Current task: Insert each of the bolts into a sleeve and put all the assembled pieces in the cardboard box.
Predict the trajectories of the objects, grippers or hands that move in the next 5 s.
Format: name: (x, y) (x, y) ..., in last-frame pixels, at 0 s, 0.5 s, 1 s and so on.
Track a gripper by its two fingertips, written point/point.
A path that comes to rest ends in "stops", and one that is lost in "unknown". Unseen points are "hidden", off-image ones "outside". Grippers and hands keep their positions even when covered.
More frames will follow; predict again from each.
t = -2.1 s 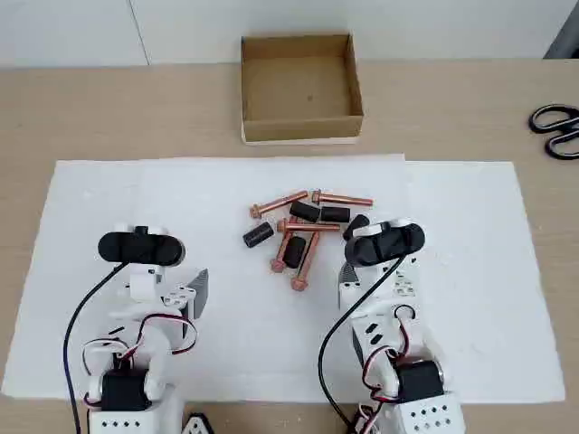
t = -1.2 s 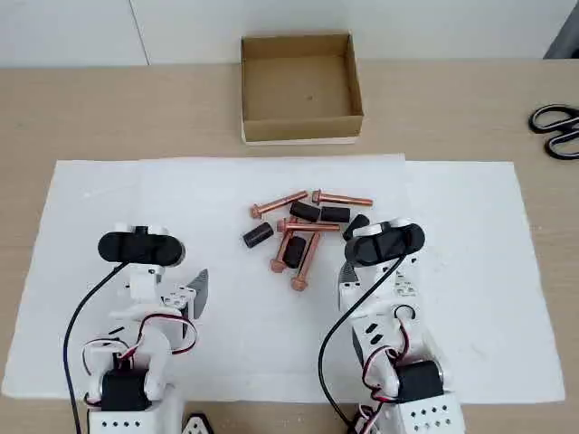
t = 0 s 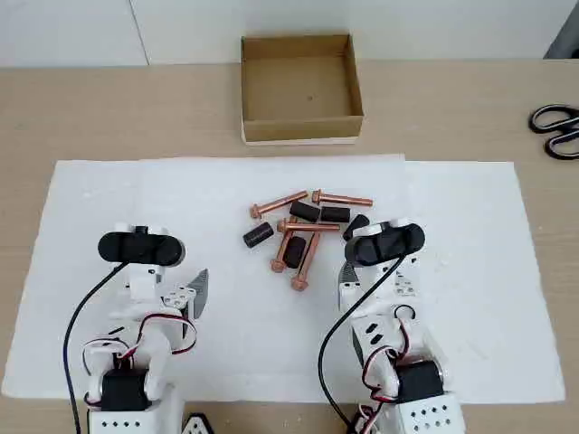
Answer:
left gripper: (156, 266)/(206, 269) (156, 266)/(206, 269) (156, 266)/(206, 269) (156, 266)/(206, 269) (133, 264)/(184, 263) (112, 258)/(164, 253) (122, 239)/(171, 236) (132, 221)/(179, 220) (132, 220)/(180, 219) (137, 224)/(183, 222) (136, 220)/(182, 216)
right gripper: (353, 255)/(364, 252) (353, 255)/(364, 252) (353, 255)/(364, 252) (353, 255)/(364, 252) (354, 254)/(365, 251) (361, 248)/(374, 245) (391, 220)/(405, 216) (421, 192)/(436, 188) (344, 177)/(371, 185) (339, 191)/(374, 203) (331, 201)/(368, 219)

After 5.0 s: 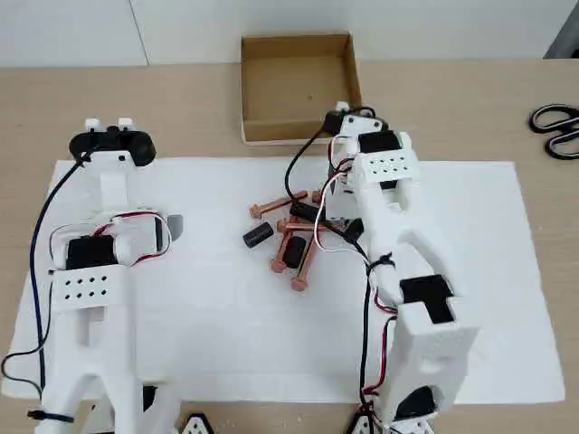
black sleeve: (356, 229) (356, 229) (356, 230) (370, 214) (385, 199) (397, 190) (405, 191) (406, 191) (406, 191) (407, 190) (411, 188)
copper bolt: (306, 261) (306, 261) (306, 261) (306, 261) (306, 261) (306, 261) (306, 261) (306, 261) (307, 261) (310, 255) (308, 243)
left gripper: (136, 220)/(182, 216) (136, 219)/(182, 215) (136, 219)/(182, 215) (171, 213)/(213, 216) (205, 208)/(244, 216) (243, 217)/(278, 233) (284, 248)/(318, 277) (294, 256)/(326, 288) (296, 264)/(326, 289) (299, 264)/(314, 271) (292, 241)/(306, 248)
right gripper: (331, 201)/(368, 219) (331, 208)/(365, 228) (346, 221)/(365, 231) (361, 206)/(380, 214) (375, 191)/(395, 197) (387, 183)/(408, 187) (395, 183)/(416, 188) (396, 183)/(417, 188) (396, 183)/(417, 188) (397, 182)/(418, 188) (401, 180)/(422, 185)

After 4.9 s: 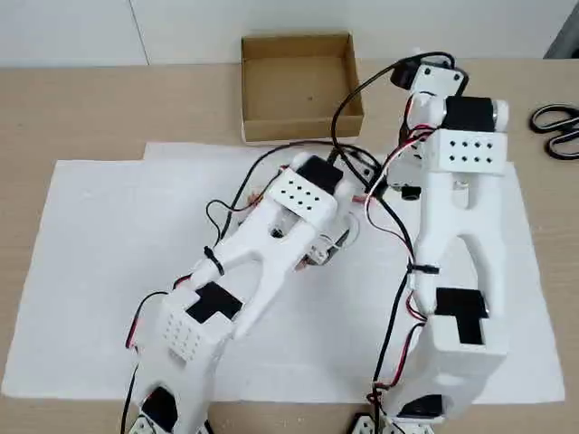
copper bolt: (308, 243) hidden (233, 267) (204, 256) (204, 235) stops
left gripper: (297, 251)/(311, 259) (266, 217)/(277, 226) (214, 259)/(212, 274) (188, 249)/(188, 265) (188, 228)/(189, 241) (185, 199)/(185, 216) (165, 202)/(184, 202) (166, 238)/(178, 243) (191, 245)/(214, 234) (183, 245)/(212, 226) (184, 250)/(213, 229)

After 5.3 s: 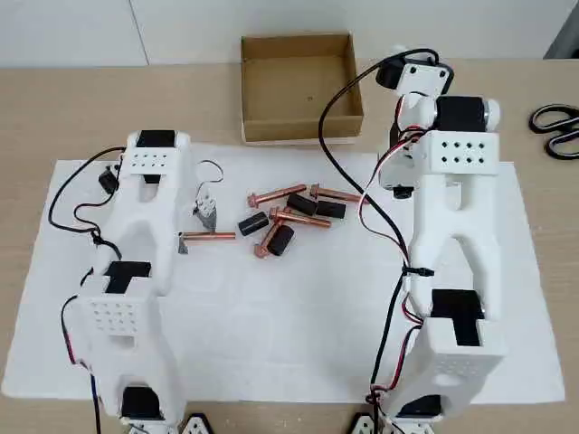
copper bolt: (204, 236) (198, 254) (209, 250) (201, 248) (192, 247) (187, 246) (187, 246) (188, 246) (188, 244) (179, 207) (173, 181)
left gripper: (186, 253)/(214, 233) (188, 256)/(198, 248) (202, 246)/(214, 247) (195, 241)/(209, 243) (188, 235)/(203, 238) (184, 233)/(199, 237) (184, 235)/(199, 239) (184, 236)/(200, 240) (184, 234)/(199, 238) (174, 191)/(191, 195) (163, 162)/(185, 165)
right gripper: (393, 180)/(413, 184) (393, 180)/(413, 184) (393, 180)/(413, 184) (393, 180)/(413, 184) (393, 180)/(413, 184) (392, 182)/(413, 186) (392, 186)/(413, 190) (392, 188)/(413, 193) (392, 188)/(413, 193) (424, 165)/(448, 168) (438, 191)/(467, 193)

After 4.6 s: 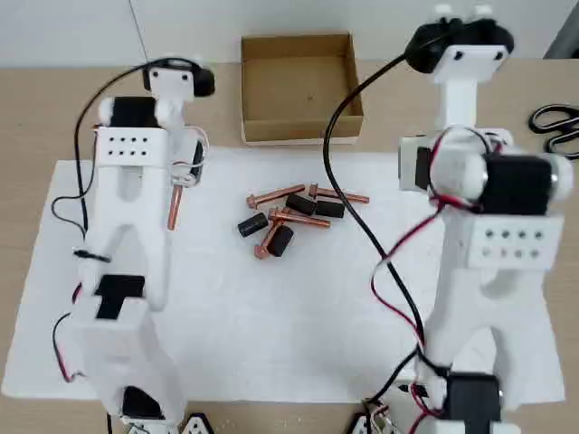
black sleeve: hidden hidden (468, 235) (455, 253) (404, 237) (334, 241) (318, 252) stops
copper bolt: (176, 198) (172, 177) (169, 163) (159, 169) (168, 150) (248, 137) (289, 150) (284, 179) (282, 184) (287, 190) (301, 192)
left gripper: (172, 181)/(189, 184) (161, 158)/(184, 160) (151, 144)/(179, 143) (133, 146)/(165, 142) (138, 129)/(171, 122) (228, 109)/(258, 108) (274, 121)/(303, 126) (261, 147)/(294, 151) (262, 160)/(290, 162) (270, 167)/(297, 168) (284, 168)/(313, 172)
right gripper: (432, 159)/(457, 162) (439, 199)/(469, 200) (449, 228)/(485, 233) (438, 243)/(473, 246) (388, 229)/(420, 229) (318, 238)/(346, 230) (301, 250)/(329, 241) stops

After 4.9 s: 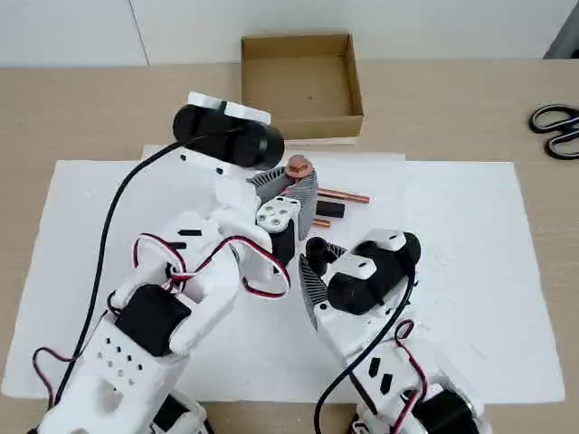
copper bolt: (301, 192) (299, 194) (308, 208) (308, 212) (309, 216) (311, 225) (311, 232) (311, 240) (310, 246) hidden hidden
left gripper: (285, 168)/(314, 172) (279, 169)/(308, 171) (290, 182)/(319, 185) (289, 185)/(318, 190) (292, 190)/(320, 195) (297, 202)/(323, 207) (297, 212)/(323, 217) (297, 221)/(323, 228) (294, 227)/(321, 233) (299, 212)/(344, 225) (185, 189)/(239, 182)
right gripper: (301, 254)/(328, 244) (301, 254)/(328, 244) (301, 255)/(327, 244) (299, 256)/(326, 245) (300, 256)/(326, 245) (300, 257)/(326, 246) (300, 259)/(326, 247) (300, 259)/(326, 247) (300, 259)/(326, 247) (302, 258)/(328, 247) (319, 246)/(346, 239)

